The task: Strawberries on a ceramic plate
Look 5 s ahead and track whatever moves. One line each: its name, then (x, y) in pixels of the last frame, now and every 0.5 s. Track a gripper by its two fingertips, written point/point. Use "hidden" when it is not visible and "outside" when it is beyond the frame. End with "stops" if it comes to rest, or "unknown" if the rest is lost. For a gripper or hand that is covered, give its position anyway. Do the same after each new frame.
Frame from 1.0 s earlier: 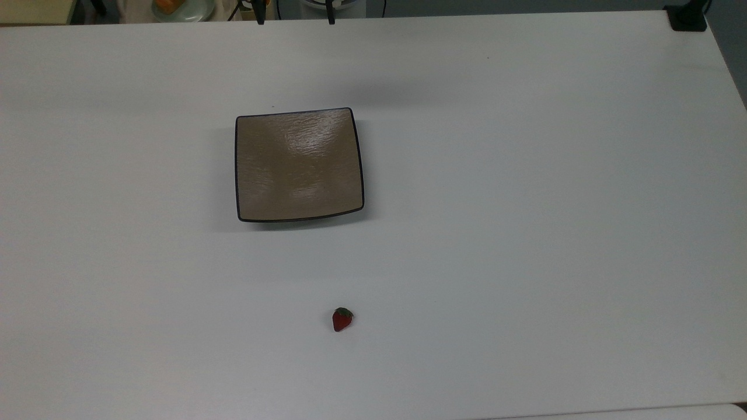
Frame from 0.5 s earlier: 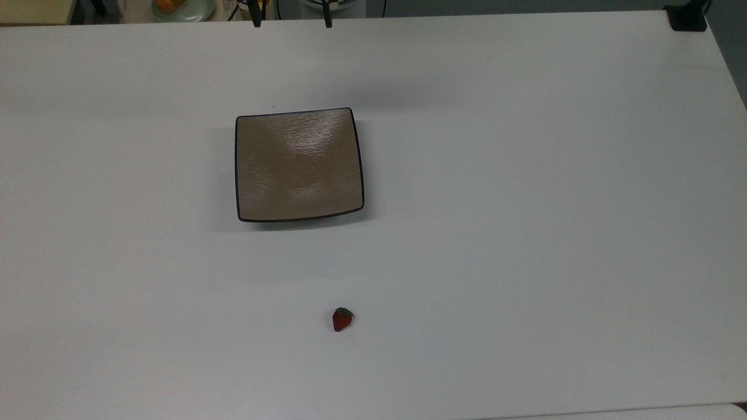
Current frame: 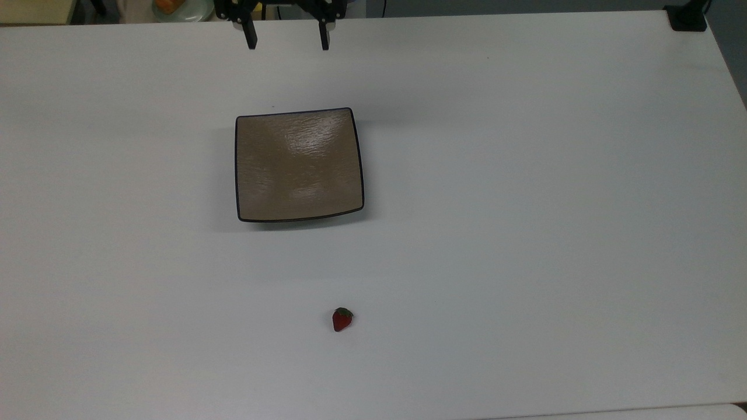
gripper: (256, 47)/(322, 47) (251, 98)/(317, 99) (250, 158)/(314, 160) (253, 216)/(316, 219) (285, 259)/(346, 260) (294, 290)/(353, 290) (297, 313)/(354, 313) (308, 326)/(353, 324) (315, 328)/(353, 326) (328, 330)/(345, 329) (326, 331)/(344, 330)

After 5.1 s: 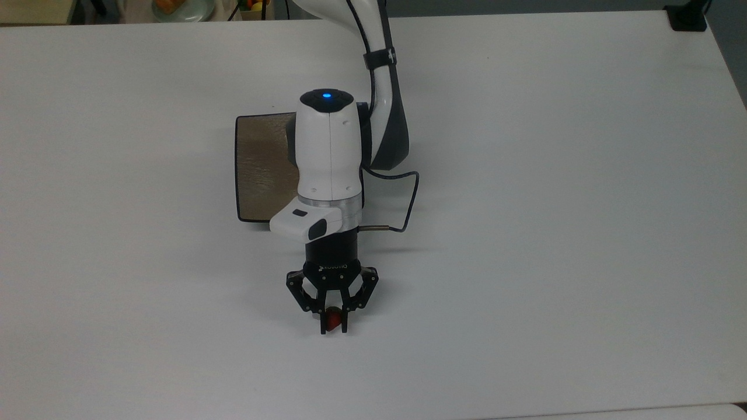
red strawberry: (334, 317) (320, 289) (309, 204) (305, 148) (309, 140) (305, 151) (302, 166) stops
gripper: (325, 331)/(343, 330) (309, 303)/(329, 302) (299, 217)/(319, 218) (296, 157)/(314, 156) (302, 150)/(319, 149) (296, 164)/(312, 163) (294, 176)/(311, 175) (273, 165)/(325, 166) (278, 68)/(340, 71) (306, 25)/(372, 23) (307, 27)/(372, 25)

